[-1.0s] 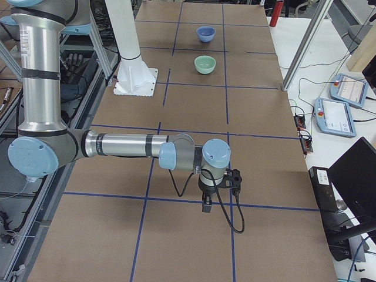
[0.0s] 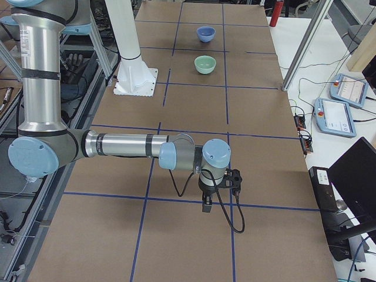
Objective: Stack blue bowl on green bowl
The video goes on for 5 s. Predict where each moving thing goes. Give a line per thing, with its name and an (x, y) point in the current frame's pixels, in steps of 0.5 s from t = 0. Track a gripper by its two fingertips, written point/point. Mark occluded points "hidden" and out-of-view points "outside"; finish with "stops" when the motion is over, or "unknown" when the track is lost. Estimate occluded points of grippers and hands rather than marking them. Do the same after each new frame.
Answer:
blue bowl: (206, 34) (206, 34) (206, 34) (206, 34) (207, 31) (208, 30) (212, 40) (209, 50) (205, 61) stops
right gripper: outside outside outside (208, 30)/(207, 28) (207, 27)/(207, 25) (207, 24)/(206, 23) (208, 34)/(208, 33) (204, 45)/(203, 43) (200, 55)/(199, 53) (204, 50)/(200, 46) (208, 43)/(202, 39)

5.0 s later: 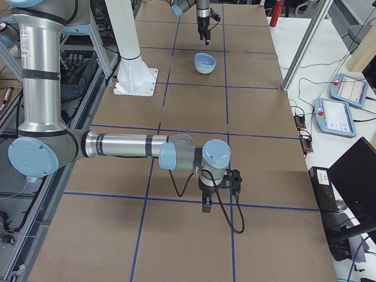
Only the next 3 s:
right gripper: (207, 45)/(201, 40) (211, 22)/(210, 19) outside outside outside outside outside

